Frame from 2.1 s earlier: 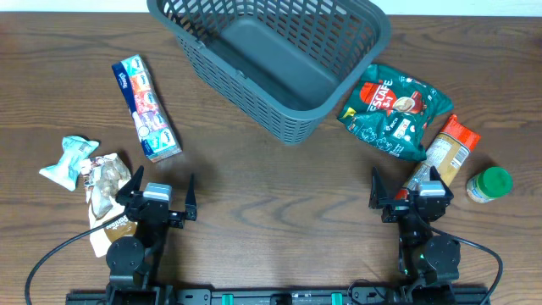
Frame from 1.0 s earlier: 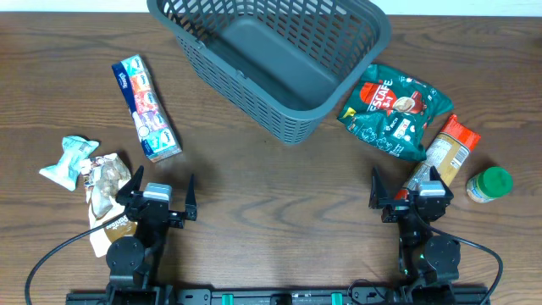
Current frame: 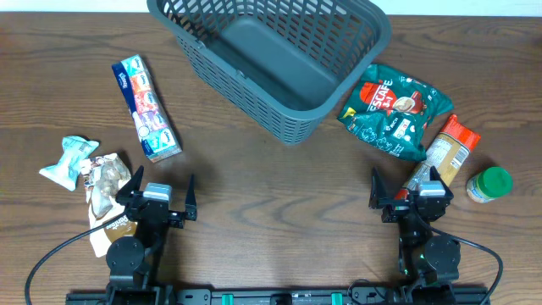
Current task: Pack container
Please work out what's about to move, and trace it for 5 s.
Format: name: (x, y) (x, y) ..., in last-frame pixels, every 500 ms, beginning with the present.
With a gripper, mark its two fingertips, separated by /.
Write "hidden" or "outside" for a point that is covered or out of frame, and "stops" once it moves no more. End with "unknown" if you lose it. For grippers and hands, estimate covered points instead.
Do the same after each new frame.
robot's left gripper: (145, 168)/(192, 175) (145, 168)/(192, 175) (146, 170)/(191, 175) (136, 141)/(184, 140) (142, 95)/(191, 91) (142, 97)/(191, 94) (157, 28)/(171, 28) (179, 15)/(180, 15) (183, 11)/(183, 11) (184, 13)/(184, 13) (202, 23)/(202, 23)
robot's right gripper: (381, 169)/(428, 169) (381, 169)/(427, 169) (377, 170)/(417, 172) (378, 175)/(421, 179) (377, 141)/(425, 142) (382, 128)/(409, 125) (388, 110)/(388, 110) (331, 129)/(331, 129) (310, 141)/(310, 141) (297, 140)/(297, 140) (295, 140)/(295, 140)

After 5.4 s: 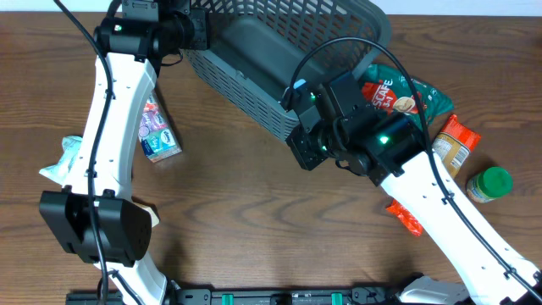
grey plastic basket: (271, 59) (270, 57) (263, 55) (250, 58) (242, 59) (238, 59) stops
robot's left gripper: (203, 24)/(204, 24) (204, 30)/(205, 30) (205, 41)/(205, 41) (205, 56)/(206, 56) (216, 67)/(217, 67) (221, 77)/(222, 77) (202, 60)/(223, 64) (144, 52)/(180, 59) (70, 72)/(88, 69) stops
robot's right gripper: (293, 137)/(293, 137) (300, 129)/(300, 129) (316, 115)/(316, 115) (322, 110)/(322, 110) (335, 104)/(335, 104) (340, 102)/(340, 102) (339, 106)/(347, 104) (370, 73)/(370, 73) (318, 48)/(318, 48) (299, 37)/(299, 37) (321, 39)/(321, 39)

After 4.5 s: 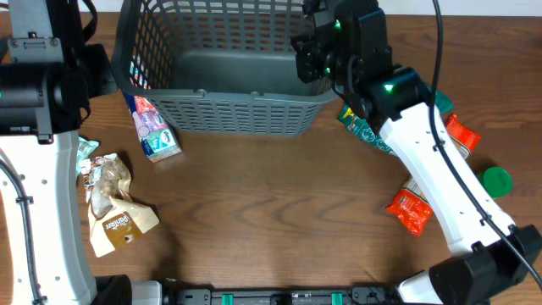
grey plastic basket: (234, 59) (234, 59) (234, 59) (238, 60) (245, 61) (254, 62) (264, 64) stops
robot's left gripper: (68, 73)/(86, 69) (68, 73)/(86, 69) (68, 73)/(86, 69) (68, 73)/(86, 69) (68, 74)/(86, 70) (68, 75)/(86, 71) (68, 75)/(86, 71) (57, 78)/(97, 69) stops
robot's right gripper: (300, 38)/(300, 38) (322, 39)/(322, 39) (329, 45)/(329, 45) (337, 45)/(337, 45) (344, 46)/(344, 46) (357, 47)/(357, 47) (364, 47)/(364, 47) (338, 40)/(361, 38) (373, 34)/(423, 39) (474, 69)/(518, 100) (429, 91)/(461, 116)

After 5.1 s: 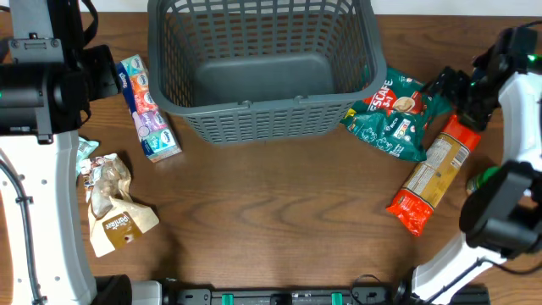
green Nescafe bag: (395, 111) (395, 111) (394, 110) (392, 108) (402, 96) (457, 43) (387, 40) (286, 51) (285, 67) (284, 76) (283, 76)
robot's left gripper: (55, 80)/(99, 70) (60, 82)/(104, 73) (61, 82)/(104, 73) (61, 82)/(104, 73) (61, 82)/(104, 73) (61, 84)/(105, 74) (33, 94)/(76, 78) (20, 101)/(63, 81) (17, 104)/(67, 79) (16, 106)/(69, 80) (37, 113)/(92, 87)
robot's right gripper: (424, 94)/(455, 119) (411, 102)/(441, 123) (395, 105)/(414, 116) (396, 106)/(397, 106) (424, 94)/(425, 94) (511, 18)/(512, 18) outside (302, 32)/(303, 31) (291, 59)/(307, 42) (300, 20)/outside (456, 17)/(514, 37)

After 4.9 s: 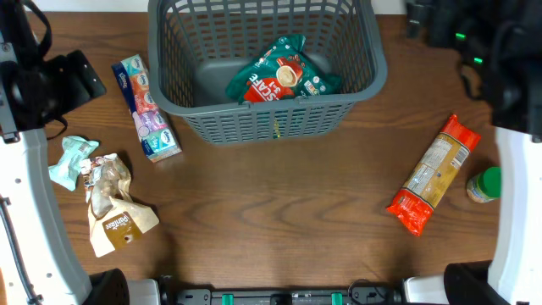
colourful tissue multipack: (147, 108) (147, 108) (147, 108) (147, 108) (147, 108) (147, 108) (147, 108) (140, 103) (105, 82) (111, 66) (177, 57)
robot's left gripper: (32, 110)/(87, 83) (75, 105)/(121, 84) (110, 106)/(150, 94) (132, 108)/(169, 99) (134, 110)/(170, 101) (131, 110)/(166, 101) (131, 111)/(167, 102) (147, 115)/(152, 114) (118, 94)/(126, 91) (95, 38)/(108, 37) (218, 8)/(224, 20)
robot's right gripper: (434, 5)/(496, 16) (475, 34)/(528, 60) (466, 40)/(520, 61) (464, 39)/(520, 57) (463, 40)/(520, 56) (463, 41)/(520, 56) stops

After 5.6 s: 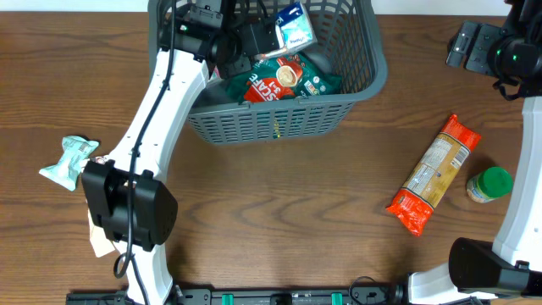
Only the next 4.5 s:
colourful tissue multipack: (256, 47) (254, 64) (253, 81) (252, 91) stops
robot's left gripper: (244, 43)/(247, 54) (236, 41)/(250, 83) outside/(229, 32) (17, 60)/(79, 80) (22, 106)/(74, 108) (75, 155)/(119, 143) (80, 193)/(124, 175) (87, 190)/(127, 173) (97, 195)/(134, 179) (112, 193)/(122, 189)
robot's right gripper: (462, 45)/(519, 60) (462, 45)/(519, 60) (461, 46)/(519, 60) (461, 46)/(519, 60) (464, 37)/(522, 51) (469, 24)/(527, 38) stops

